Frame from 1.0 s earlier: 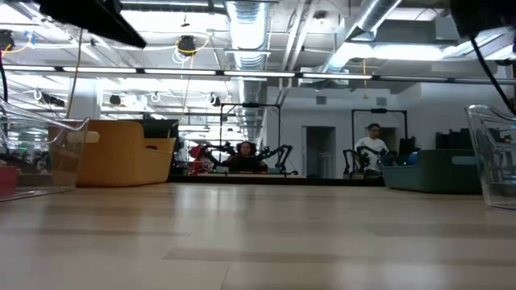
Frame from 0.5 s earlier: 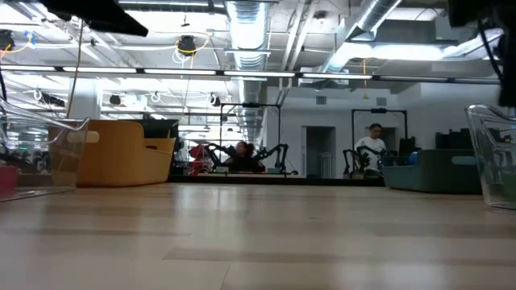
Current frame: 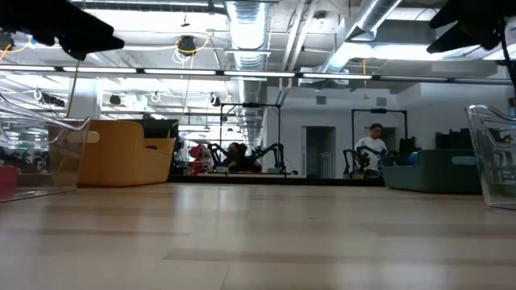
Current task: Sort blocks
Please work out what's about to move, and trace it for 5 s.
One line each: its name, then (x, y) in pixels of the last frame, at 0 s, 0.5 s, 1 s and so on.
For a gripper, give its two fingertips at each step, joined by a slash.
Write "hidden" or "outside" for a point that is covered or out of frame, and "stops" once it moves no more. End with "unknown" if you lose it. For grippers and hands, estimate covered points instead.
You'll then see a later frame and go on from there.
robot's left gripper: (124, 42)/(115, 31) (113, 21)/(105, 11) (121, 13)/(118, 9) (127, 34)/(127, 33) (128, 37)/(128, 37) (120, 54)/(120, 54) (121, 63)/(121, 63) (120, 71)/(120, 71) stops
robot's right gripper: (429, 23)/(428, 48) (431, 13)/(422, 41) outside/(421, 15) (409, 36)/(404, 46) (402, 47)/(400, 51) (408, 40)/(408, 40) (397, 75)/(396, 76) (397, 87)/(396, 88) stops

